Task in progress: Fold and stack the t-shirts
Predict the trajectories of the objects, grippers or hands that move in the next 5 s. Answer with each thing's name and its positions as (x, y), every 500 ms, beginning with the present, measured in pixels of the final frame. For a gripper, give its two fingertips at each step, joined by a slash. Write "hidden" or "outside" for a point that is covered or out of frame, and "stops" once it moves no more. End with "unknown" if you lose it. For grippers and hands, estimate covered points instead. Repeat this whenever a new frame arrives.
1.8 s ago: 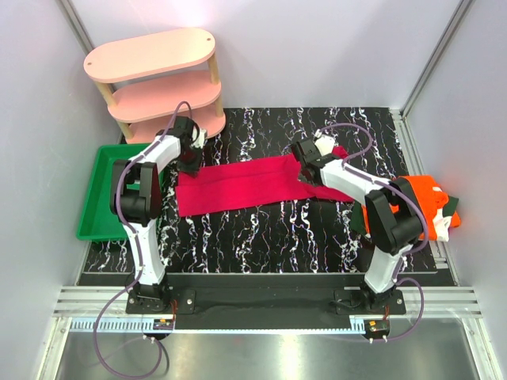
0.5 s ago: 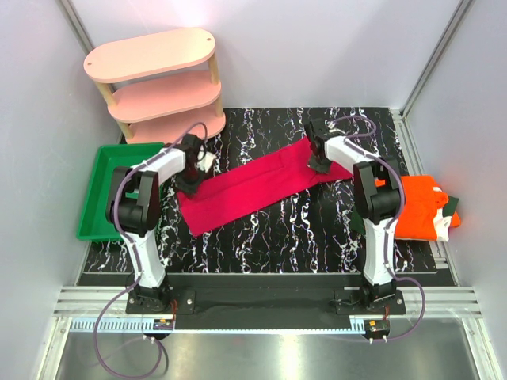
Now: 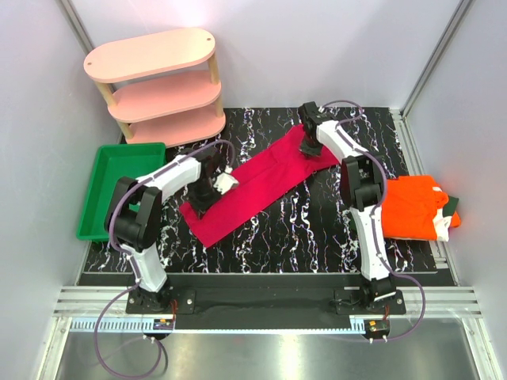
red t-shirt: (258, 184) (258, 184) (258, 183) (258, 182) (256, 181) (256, 188) (262, 196) (266, 197) stops
robot's left gripper: (201, 219)/(201, 219) (206, 216)/(206, 216) (204, 201)/(204, 201) (204, 202)/(204, 202) (203, 205)/(203, 205) (213, 226)/(213, 226) (235, 248)/(235, 248) (251, 248)/(251, 248) (253, 233)/(253, 234) (237, 183)/(237, 183) (221, 197)/(223, 198)
robot's right gripper: (309, 158)/(309, 158) (309, 159)/(309, 159) (313, 147)/(315, 148) (311, 161)/(315, 162) (309, 160)/(311, 161) (303, 152)/(306, 153) (298, 152)/(300, 153) (290, 152)/(292, 154) (293, 149)/(298, 151) (295, 133)/(301, 135) (293, 216)/(297, 216)

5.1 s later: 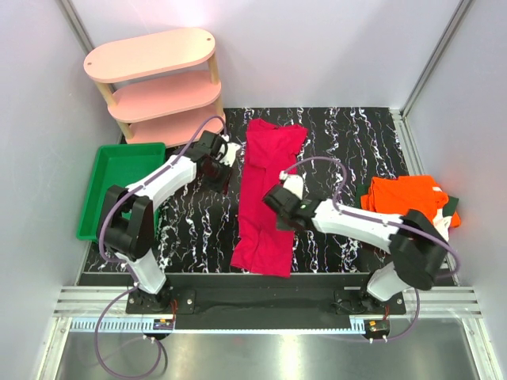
robot's left gripper: (224, 192)/(226, 193) (229, 196)/(230, 196) (227, 197)/(229, 198) (187, 159)/(192, 160) (169, 187)/(181, 188) (168, 181)/(192, 185) (163, 180)/(187, 183) (163, 180)/(187, 182) (165, 181)/(191, 182) (199, 215)/(222, 206) (213, 245)/(233, 241)
robot's right gripper: (281, 223)/(286, 223) (271, 232)/(276, 232) (270, 231)/(276, 232) (262, 181)/(271, 181) (287, 179)/(301, 178) (287, 179)/(304, 178) (331, 176)/(351, 180) (297, 188)/(318, 188) (314, 188)/(336, 188) (313, 204)/(334, 204) (301, 239)/(319, 240)

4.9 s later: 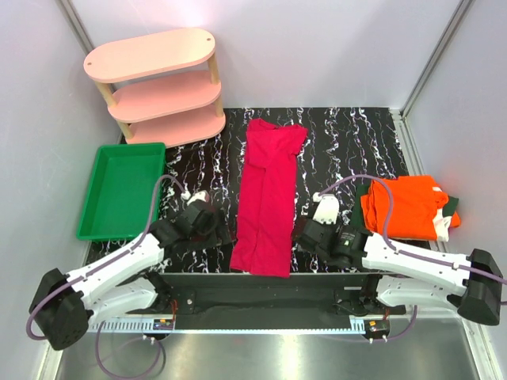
robot's left gripper: (211, 243)/(234, 237) (221, 257)/(238, 257) (229, 259)/(237, 259) (226, 265)/(235, 265) (223, 260)/(235, 259) (218, 260)/(229, 260) (222, 254)/(234, 255) (226, 259)/(237, 260) (235, 264)/(241, 265) stops
robot's right gripper: (302, 237)/(321, 238) (297, 252)/(315, 253) (298, 252)/(316, 254) (297, 253)/(315, 255) (297, 253)/(315, 255) (298, 254)/(315, 256) (297, 254)/(315, 256) (297, 254)/(315, 256) (298, 256)/(316, 257) (295, 260)/(313, 262) (291, 259)/(309, 261)

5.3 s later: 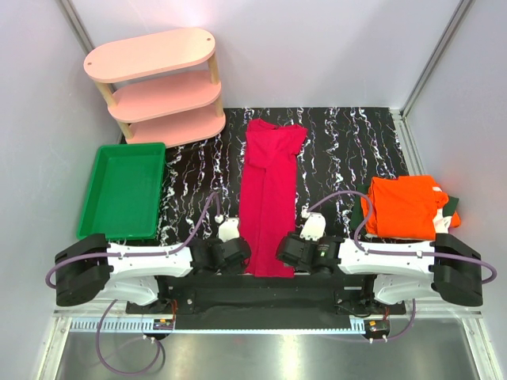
red t-shirt: (269, 197) (269, 197) (269, 197) (270, 199) (272, 203) (272, 203) (272, 203) (272, 203) (273, 195) (273, 183) (274, 176)
robot's left gripper: (238, 266)/(244, 266) (238, 266)/(244, 266) (239, 267)/(244, 267) (239, 269)/(244, 269) (241, 270)/(241, 270) (239, 270)/(239, 270) (239, 270)/(239, 270) (238, 272)/(238, 272) (242, 254)/(242, 254) (237, 224)/(237, 224) (242, 187)/(242, 187)
robot's right gripper: (288, 257)/(306, 258) (290, 264)/(305, 266) (293, 269)/(303, 270) (288, 272)/(290, 272) (289, 280)/(289, 280) (290, 271)/(290, 271) (297, 270)/(297, 270) (300, 270)/(300, 270) (304, 254)/(304, 254) (308, 221)/(308, 221) (305, 182)/(305, 182)

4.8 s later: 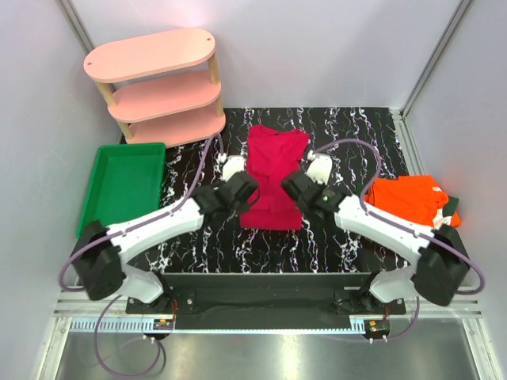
robot's left gripper: (240, 202)/(240, 202) (244, 176)/(244, 176) (249, 175)/(249, 175) (246, 175)/(246, 175) (235, 169)/(252, 168) (256, 191)/(256, 191) (257, 197)/(257, 197) (257, 198)/(257, 198) (242, 200)/(258, 199) (238, 213)/(253, 212) (243, 213)/(251, 212)
robot's right gripper: (308, 197)/(308, 197) (304, 177)/(304, 177) (307, 178)/(307, 178) (304, 179)/(304, 179) (303, 168)/(305, 169) (294, 188)/(294, 188) (291, 179)/(291, 179) (294, 158)/(294, 158) (296, 188)/(307, 190) (289, 214)/(299, 216) (296, 219)/(300, 221)

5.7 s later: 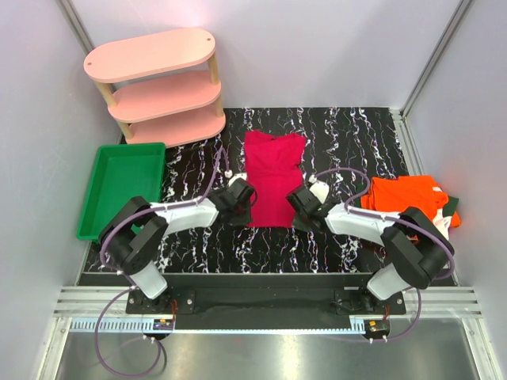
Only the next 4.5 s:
red t-shirt: (273, 179) (272, 196) (271, 200) (270, 190) (269, 178) (269, 171) (265, 165) (262, 156) (261, 152) (261, 151)
robot's left gripper: (249, 220)/(249, 220) (253, 254)/(253, 254) (255, 230)/(255, 230) (247, 192)/(247, 192) (245, 165)/(245, 165) (247, 159)/(247, 159) (245, 156)/(245, 156) (238, 149)/(238, 149) (236, 148)/(236, 148) (219, 151)/(236, 146)
robot's right gripper: (298, 224)/(298, 224) (304, 254)/(304, 254) (303, 225)/(303, 225) (306, 184)/(306, 184) (299, 157)/(299, 157) (297, 150)/(297, 150) (297, 145)/(297, 145) (287, 142)/(287, 142) (285, 139)/(285, 139) (286, 138)/(298, 140)

